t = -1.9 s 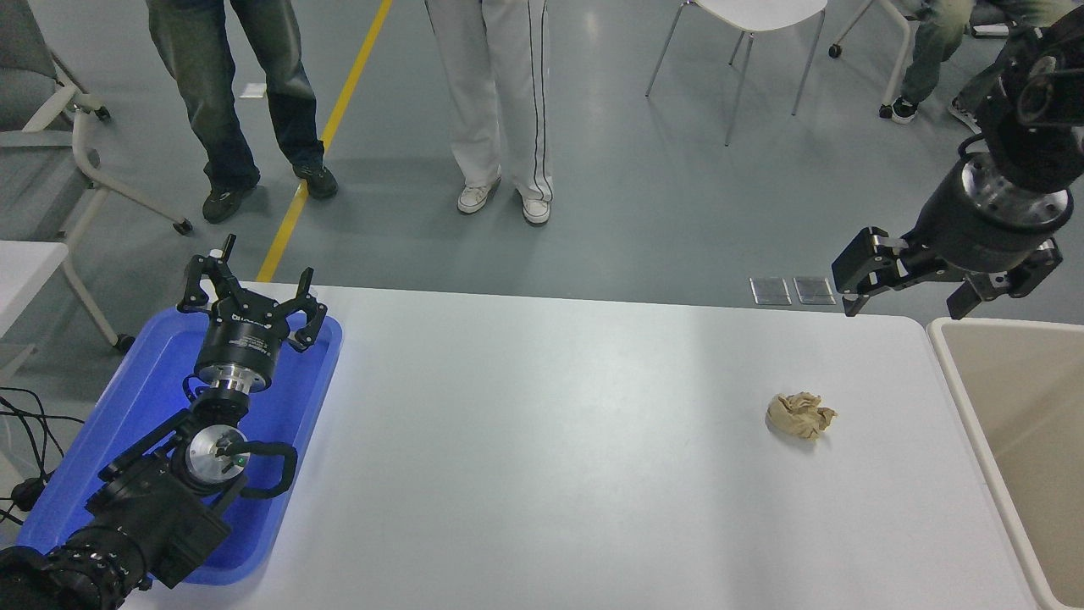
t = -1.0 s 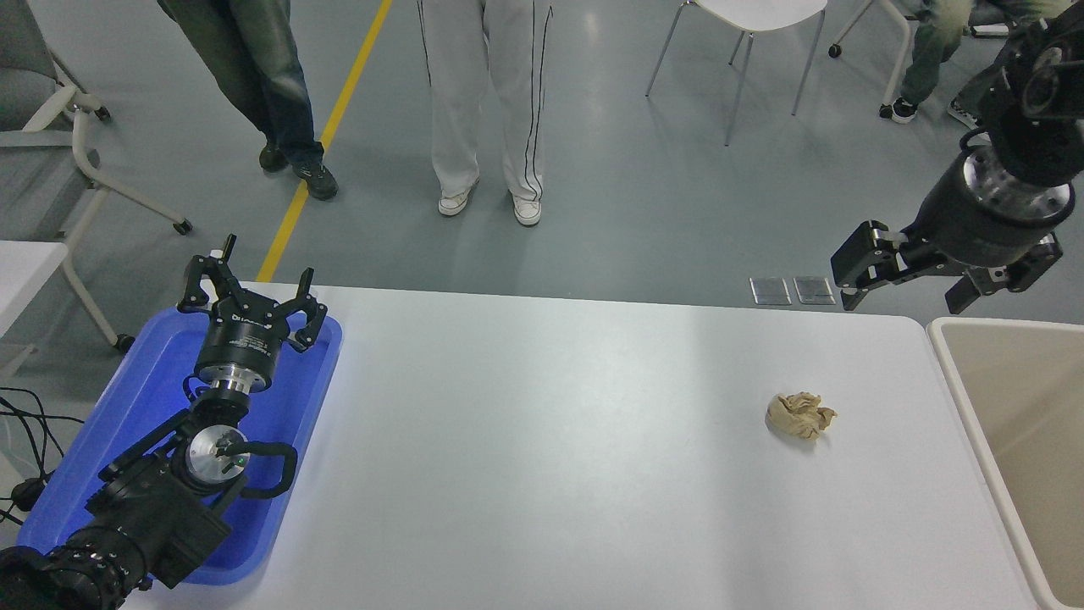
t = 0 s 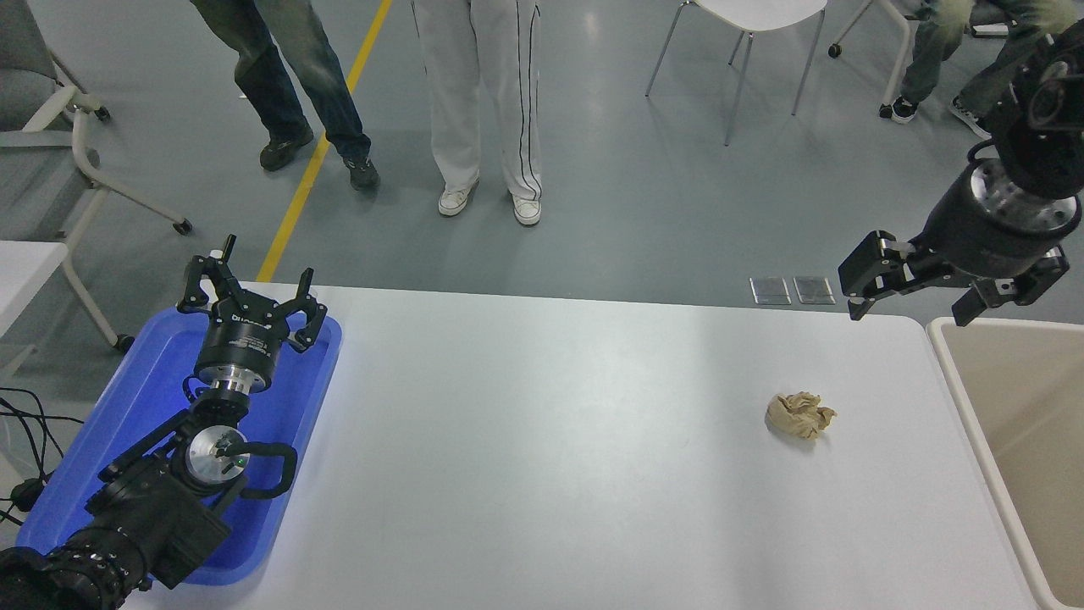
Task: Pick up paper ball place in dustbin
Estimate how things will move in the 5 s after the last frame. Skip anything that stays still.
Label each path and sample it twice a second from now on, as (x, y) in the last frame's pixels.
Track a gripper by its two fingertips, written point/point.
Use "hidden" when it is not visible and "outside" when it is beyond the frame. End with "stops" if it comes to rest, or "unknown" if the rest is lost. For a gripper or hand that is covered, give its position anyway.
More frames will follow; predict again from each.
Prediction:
robot's right gripper: (854, 308)/(951, 314) (869, 310)/(967, 319) (873, 321)/(971, 331) (856, 324)/(944, 332) (834, 346)/(911, 355) (802, 376)/(872, 387) (781, 382)/(846, 396) (776, 389)/(840, 402) (772, 396)/(835, 409) (778, 404)/(825, 414) (791, 419)/(791, 419)

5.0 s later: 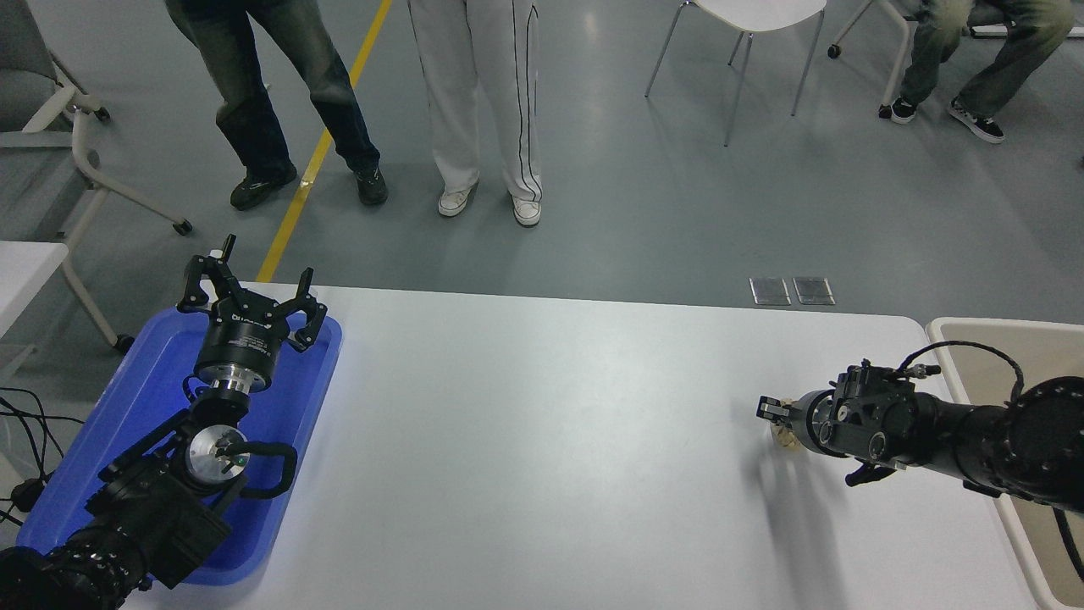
crumpled brown paper ball: (796, 427) (793, 424) (798, 425) (813, 430) (850, 368) (906, 291) (931, 257) (948, 256) (972, 263) hidden hidden
robot's right gripper: (791, 419)/(791, 419) (788, 418)/(788, 418) (798, 414)/(798, 414) (807, 420)/(807, 420) (842, 365)/(842, 365) (892, 293)/(892, 293) (916, 246)/(916, 246) (936, 249)/(936, 249) (966, 257)/(966, 257) outside outside

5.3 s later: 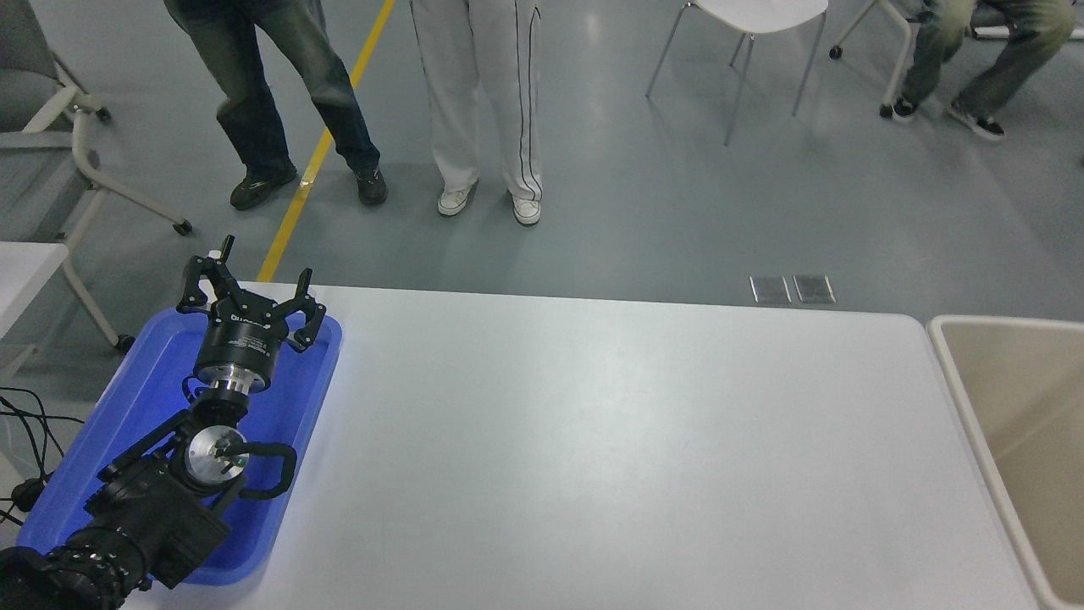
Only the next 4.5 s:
robot's right gripper: outside outside outside outside outside outside outside (1065, 319)/(1034, 383) (961, 254)/(906, 303) unknown

